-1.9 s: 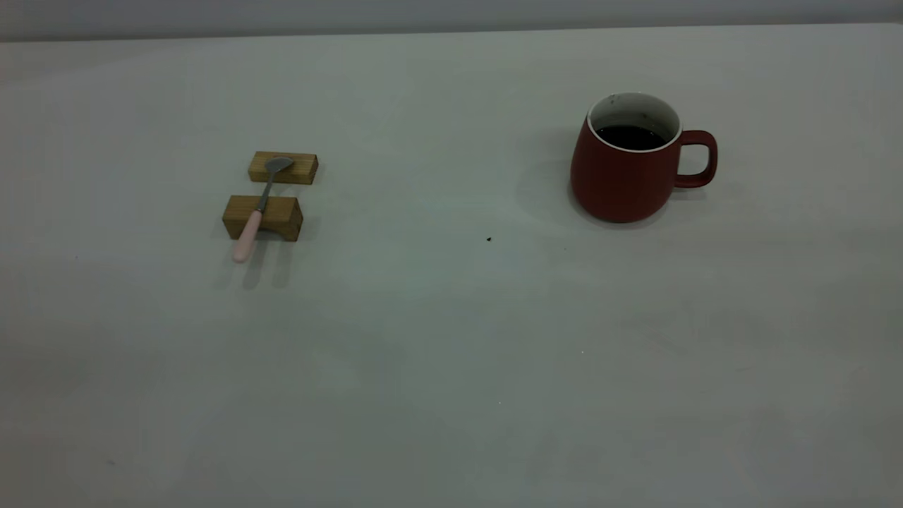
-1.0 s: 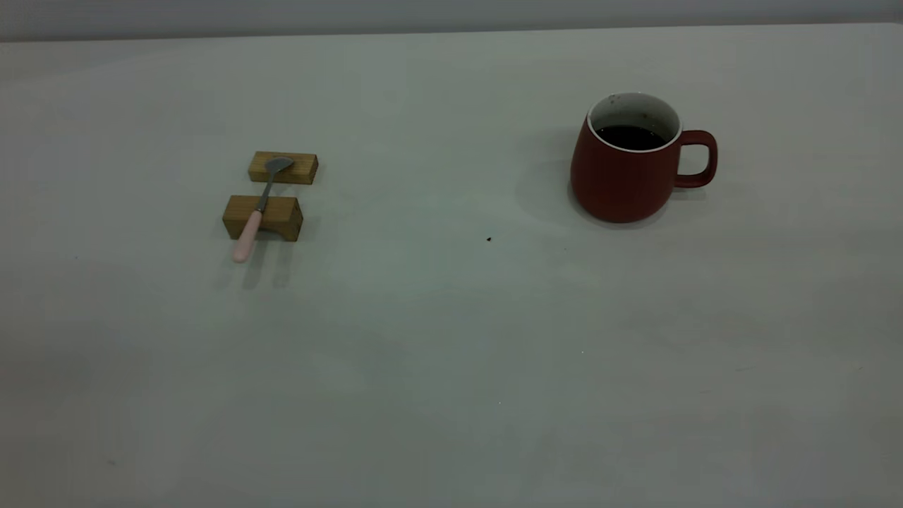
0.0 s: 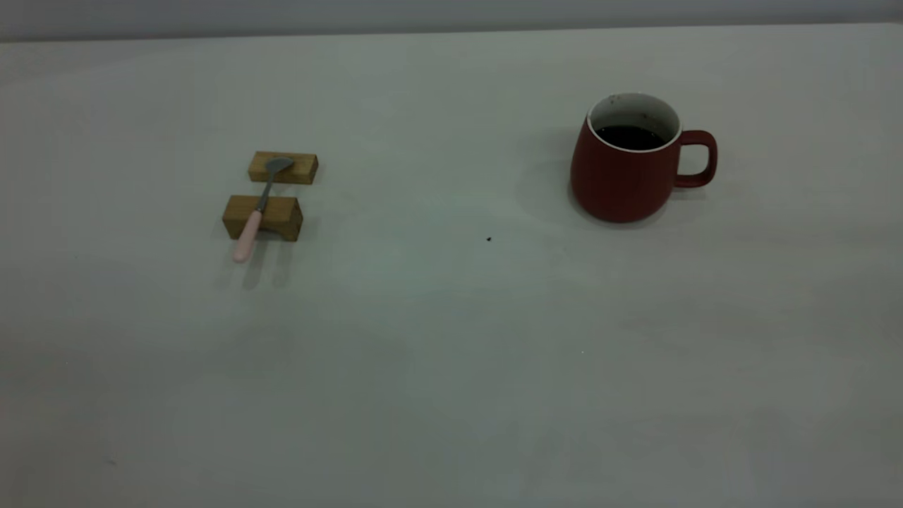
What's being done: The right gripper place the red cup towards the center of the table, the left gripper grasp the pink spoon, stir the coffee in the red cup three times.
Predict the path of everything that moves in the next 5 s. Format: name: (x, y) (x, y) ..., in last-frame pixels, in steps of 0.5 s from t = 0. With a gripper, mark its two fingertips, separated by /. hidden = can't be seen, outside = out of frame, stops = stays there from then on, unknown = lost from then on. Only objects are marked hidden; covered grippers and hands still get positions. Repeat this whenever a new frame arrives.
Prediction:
red cup: (635, 158) (635, 158) (635, 158) (635, 158) (635, 158) (635, 158) (635, 158) (628, 156) (585, 150) (503, 158) (476, 161)
robot's right gripper: outside outside (890, 32)/outside (775, 129)/(807, 82) (757, 151)/(769, 111) (726, 183)/(729, 141) (703, 151)/(709, 112) (693, 166)/(700, 132) (635, 166)/(642, 131) (540, 174)/(551, 139) (508, 175)/(523, 141)

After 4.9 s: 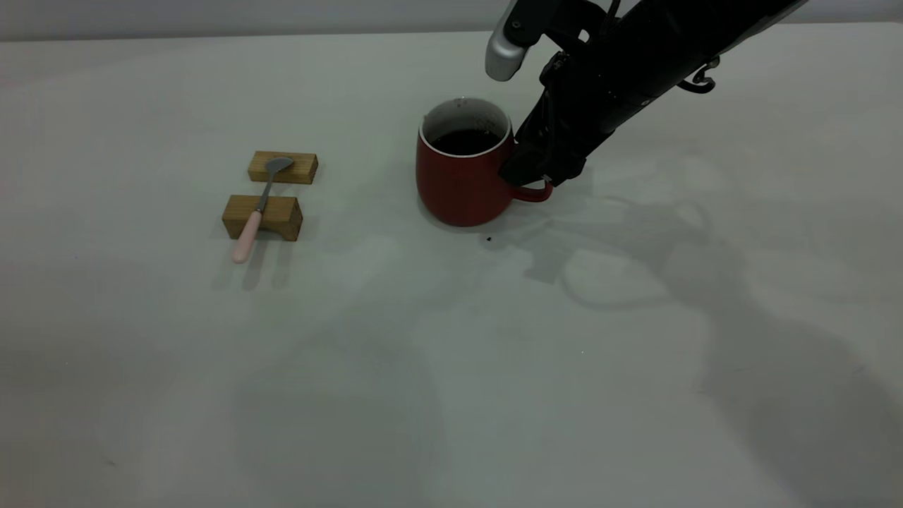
robot's left gripper: outside outside outside outside outside outside outside outside outside outside (82, 152)/(152, 146)
robot's right gripper: (508, 176)/(523, 141) (557, 127)/(578, 97) outside outside outside outside stops

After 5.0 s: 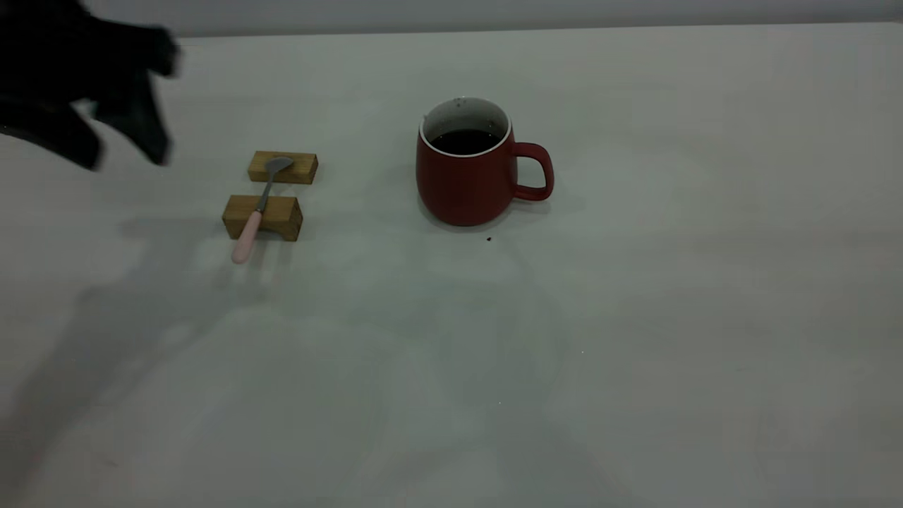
pink-handled spoon: (261, 209) (261, 209) (261, 209) (267, 165) (310, 90) (419, 9) (451, 20) (459, 63) (469, 92) (486, 95) (486, 120)
robot's left gripper: (100, 160)/(169, 155) (191, 202)/(251, 197) (220, 247)/(276, 244) (245, 253)/(260, 252) (322, 127)/(335, 116) outside outside (503, 0)/outside (512, 45)/(506, 39) (499, 55)/(493, 49) (533, 92)/(528, 87)

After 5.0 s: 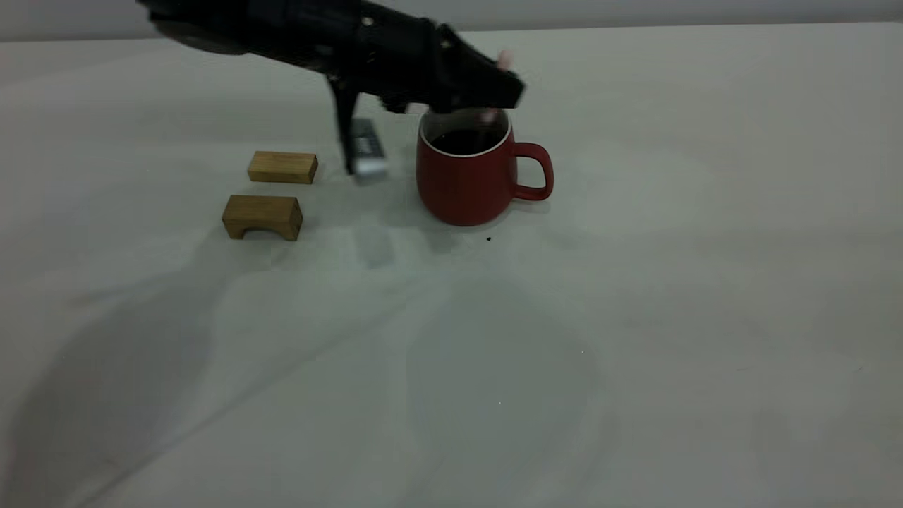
pink-handled spoon: (485, 123) (495, 106) (457, 110) (492, 113) (497, 128) (488, 117) stops
robot's left gripper: (524, 93)/(519, 88) (529, 71)/(523, 66) (492, 78)/(488, 72) (528, 76)/(523, 70) (528, 97)/(521, 81) (477, 84)/(498, 25) outside outside outside outside outside

